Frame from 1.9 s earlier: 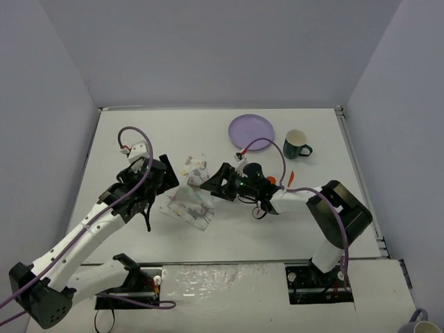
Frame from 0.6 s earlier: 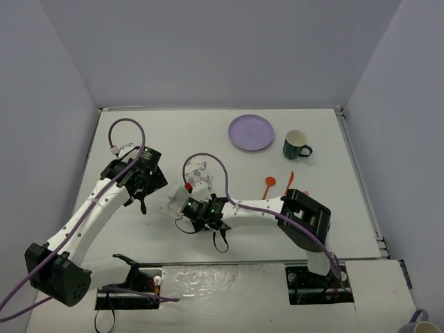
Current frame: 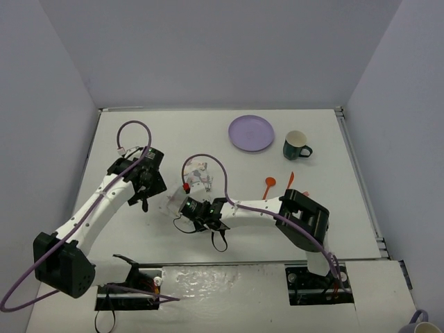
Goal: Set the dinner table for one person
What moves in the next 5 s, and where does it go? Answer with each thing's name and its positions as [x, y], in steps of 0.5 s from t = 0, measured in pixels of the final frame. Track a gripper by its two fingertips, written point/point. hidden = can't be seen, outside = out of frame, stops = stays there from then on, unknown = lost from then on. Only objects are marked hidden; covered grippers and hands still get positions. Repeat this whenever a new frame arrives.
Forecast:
animal print placemat: [190, 195] [191, 189] [193, 187] [197, 185] [205, 177] [209, 155] [202, 154] [192, 176] [185, 195] stops
robot's left gripper: [137, 200]/[157, 192] [157, 215]/[178, 209] [169, 212]/[180, 208] [176, 209]/[178, 208] [163, 177]/[165, 176] [147, 156]/[150, 155] [139, 143]/[142, 143] [130, 175]/[135, 173] [115, 183]/[134, 174] [160, 195]/[162, 194] [172, 192]/[174, 192]
robot's right gripper: [200, 223]/[202, 222] [217, 200]/[219, 199] [223, 199]/[225, 199] [223, 198]/[225, 197] [245, 166]/[247, 166] [256, 136]/[258, 136] [250, 129]/[252, 129] [241, 171]/[253, 171] [244, 166]/[249, 166] [218, 189]/[220, 189] [213, 177]/[215, 177]

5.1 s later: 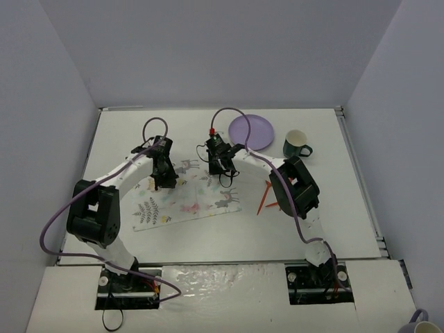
animal print placemat: [185, 193] [191, 185] stops
dark green mug: [296, 145] [296, 145] [296, 145] [296, 145] [296, 145] [296, 145] [296, 145] [296, 145] [293, 144] [288, 141] [287, 140]
robot's left gripper: [172, 187]/[174, 186] [158, 170]/[160, 169] [142, 182]/[152, 177] [150, 184]/[163, 178] stops
robot's right gripper: [213, 173]/[214, 173] [217, 150]/[218, 151] [216, 131]/[235, 131] [295, 126]/[307, 132] [310, 154]/[319, 161] [314, 164]/[320, 171] [310, 172]/[313, 179] [309, 147]/[314, 154] [290, 135]/[295, 142] [293, 132]/[299, 139] [258, 134]/[265, 139]

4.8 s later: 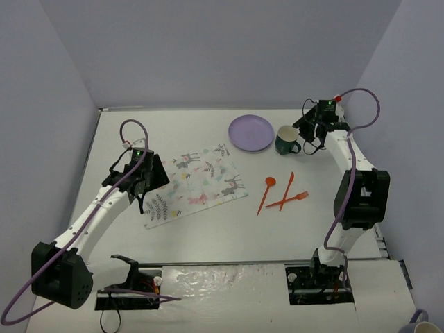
purple plate: [251, 133] [251, 133] [251, 133] [251, 132] [246, 131] [238, 134] [225, 130] [206, 139] [192, 161] [184, 179] [181, 182]
robot's left gripper: [153, 183]/[166, 179] [151, 183]/[165, 178] [148, 186]/[162, 181] [146, 187]/[160, 182] [145, 187]/[160, 182] [145, 186]/[160, 182] stops
robot's right gripper: [293, 126]/[299, 133] [231, 151]/[239, 154] [238, 146]/[246, 153] [244, 143]/[250, 152] [250, 146]/[252, 151] [249, 151]/[250, 153] [242, 145]/[243, 147] [226, 148]/[228, 149] [210, 171]/[212, 172] [208, 182]/[210, 183] [201, 178]/[213, 180]

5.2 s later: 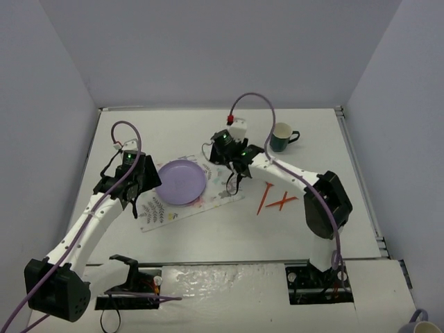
dark green mug: [282, 137] [282, 137] [282, 137] [281, 136] [273, 123] [264, 112] stops
robot's right gripper: [218, 154]/[234, 157] [302, 161]/[307, 170] [295, 152]/[294, 159] [295, 142]/[295, 147] [295, 143]/[299, 146] [295, 140]/[299, 143] [244, 121]/[252, 122] [250, 125]/[258, 124] [253, 125]/[260, 124] [253, 118]/[260, 117] [249, 120]/[256, 119]

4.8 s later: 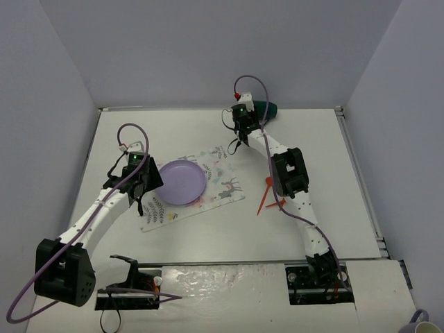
dark green mug: [264, 111] [264, 111] [264, 111] [265, 109] [262, 110] [249, 104] [230, 118] [212, 132] [217, 145] stops
robot's right gripper: [249, 122]/[256, 121] [250, 111]/[257, 110] [255, 109]/[263, 108] [267, 113]/[270, 113] [270, 114]/[272, 114] [258, 103]/[260, 103] [237, 119]/[240, 120] [221, 132]/[224, 132] [226, 146]/[228, 147] [227, 144]/[234, 145] [238, 133]/[252, 135]

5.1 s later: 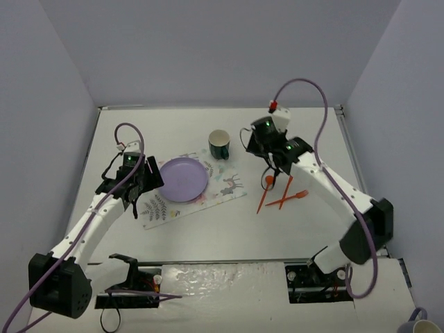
orange spoon: [266, 194] [266, 194] [264, 192] [256, 189] [234, 175] [214, 170] [211, 176] [210, 170] [214, 173] stops
robot's right gripper: [254, 147]/[267, 151] [269, 193]/[278, 196] [259, 193]/[268, 196] [261, 193]/[263, 193] [233, 170]/[235, 170] [213, 173]/[215, 172] [210, 178]/[212, 176] [211, 167]/[213, 165] [212, 166]/[226, 161] [282, 159]/[296, 164] [284, 187]/[295, 191]

